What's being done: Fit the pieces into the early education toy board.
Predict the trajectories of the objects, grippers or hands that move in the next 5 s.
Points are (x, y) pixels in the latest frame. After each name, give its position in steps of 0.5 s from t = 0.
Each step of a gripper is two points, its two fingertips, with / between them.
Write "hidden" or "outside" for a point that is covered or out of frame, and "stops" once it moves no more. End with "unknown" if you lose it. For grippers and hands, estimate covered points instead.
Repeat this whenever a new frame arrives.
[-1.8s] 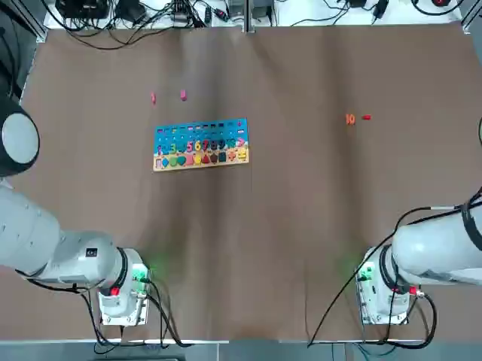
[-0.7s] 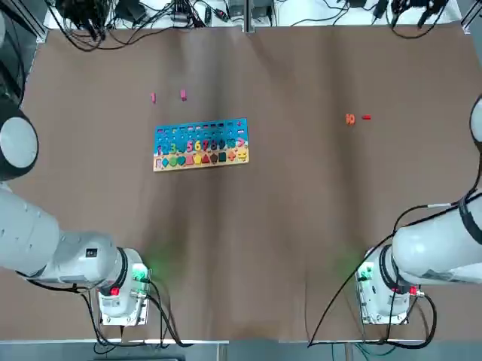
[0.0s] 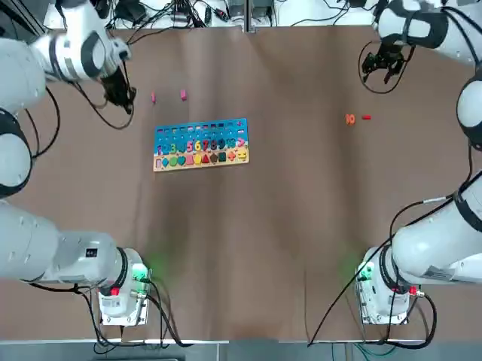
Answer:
colorful number and shape puzzle board: (201, 144) (201, 144) (201, 144) (203, 144) (214, 142) (229, 140) (243, 139) (260, 139) (273, 137) (275, 136) (276, 135)
left gripper: (129, 113)/(132, 111) (139, 139)/(142, 137) (147, 150)/(150, 148) (154, 150)/(157, 148) (165, 147)/(168, 145) (181, 144)/(184, 143) (195, 144)/(198, 142) (211, 144)/(214, 143) (224, 143)/(227, 141) (225, 140)/(228, 139) (219, 128)/(222, 127)
right gripper: (364, 80)/(385, 83) (352, 91)/(371, 94) (346, 104)/(363, 105) (344, 115)/(359, 117) (343, 119)/(356, 120) stops

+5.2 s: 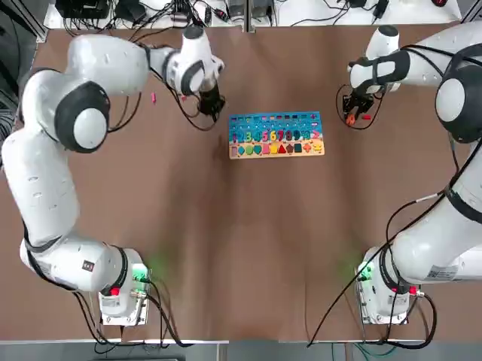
left gripper: (214, 121)/(218, 120) (185, 81)/(197, 77) (176, 80)/(193, 75) (172, 90)/(188, 87) (175, 97)/(190, 94) (176, 98)/(190, 95) stops

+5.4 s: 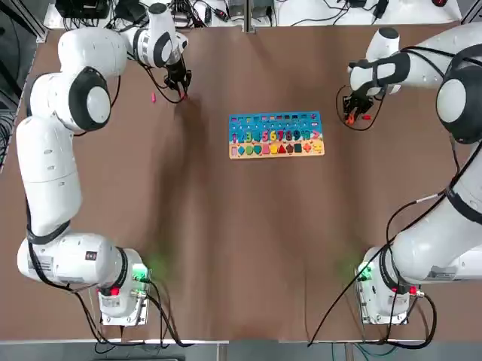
pink rectangle piece: (183, 95) (188, 92) (208, 113) (227, 133) (234, 142) (234, 146) stops
orange number 10 piece: (350, 119) (350, 119) (344, 115) (334, 112) (318, 115) (311, 119) (308, 122) (307, 126) (307, 128) (307, 130) (307, 132)
left gripper: (180, 98)/(187, 96) (185, 94)/(191, 92) (206, 115)/(212, 113) (224, 134)/(231, 133) (231, 143)/(238, 142) (231, 148)/(238, 146) stops
right gripper: (346, 120)/(355, 121) (346, 120)/(355, 120) (339, 115)/(348, 116) (330, 112)/(339, 113) (313, 115)/(322, 115) (306, 119)/(315, 120) (304, 122)/(313, 123) (302, 126)/(311, 126) (302, 128)/(311, 128) (302, 130)/(312, 130) (302, 132)/(312, 133)

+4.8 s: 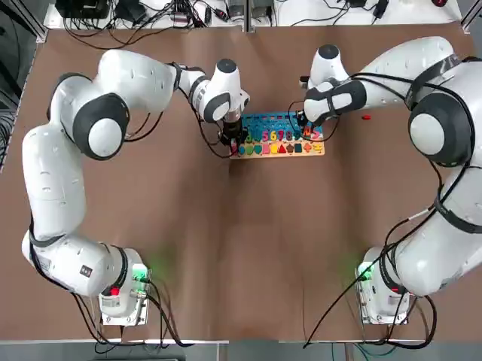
right gripper: (302, 131)/(312, 132) (302, 133)/(312, 134) (302, 135)/(312, 136) (302, 135)/(312, 136) (301, 135)/(313, 136) (301, 134)/(313, 134) (311, 124)/(323, 125) (324, 113)/(336, 114) (349, 108)/(361, 110) (358, 108)/(370, 111) (361, 111)/(372, 113)

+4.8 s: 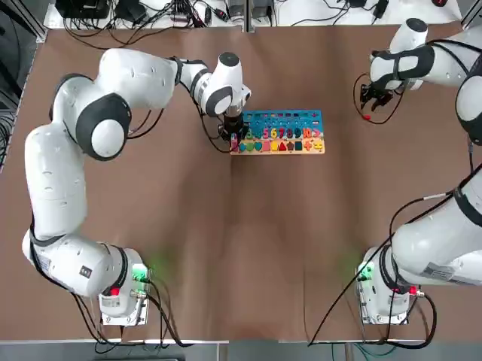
pink number 1 piece: hidden hidden (153, 98) (153, 98) (153, 98) (153, 98) (153, 98) (153, 98) (154, 97) (160, 97) (191, 101)
left gripper: (230, 144)/(240, 143) (229, 138)/(242, 137) (209, 104)/(220, 101) (175, 90)/(186, 86) (161, 93)/(171, 90) (146, 96)/(156, 93) (148, 99)/(156, 96) (149, 102)/(156, 98) (151, 100)/(157, 98) (159, 100)/(163, 98) (189, 104)/(194, 102)
right gripper: (361, 109)/(372, 111) (362, 114)/(372, 116) (362, 117)/(372, 119) (362, 118)/(372, 120) (363, 118)/(372, 120) (363, 119)/(372, 120) (363, 119)/(372, 120) (364, 119)/(372, 120) (364, 119)/(372, 120) (363, 118)/(371, 120) (358, 115)/(366, 117)

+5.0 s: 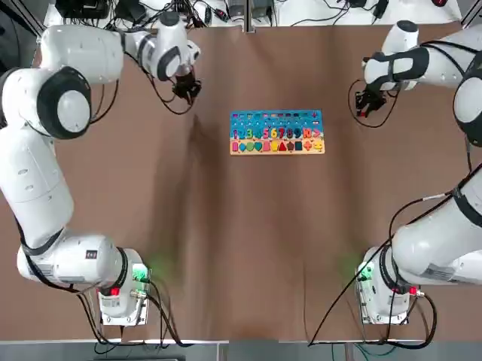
pink number 1 piece: (191, 101) (221, 112) (233, 126) (234, 134) stops
red minus sign piece: (361, 114) (337, 117) (322, 117) (316, 121) stops
left gripper: (189, 104)/(194, 102) (219, 114)/(224, 113) (231, 128)/(236, 126) (232, 135)/(237, 134) stops
right gripper: (358, 115)/(366, 117) (334, 117)/(342, 119) (317, 117)/(325, 119) (313, 121)/(321, 123) stops

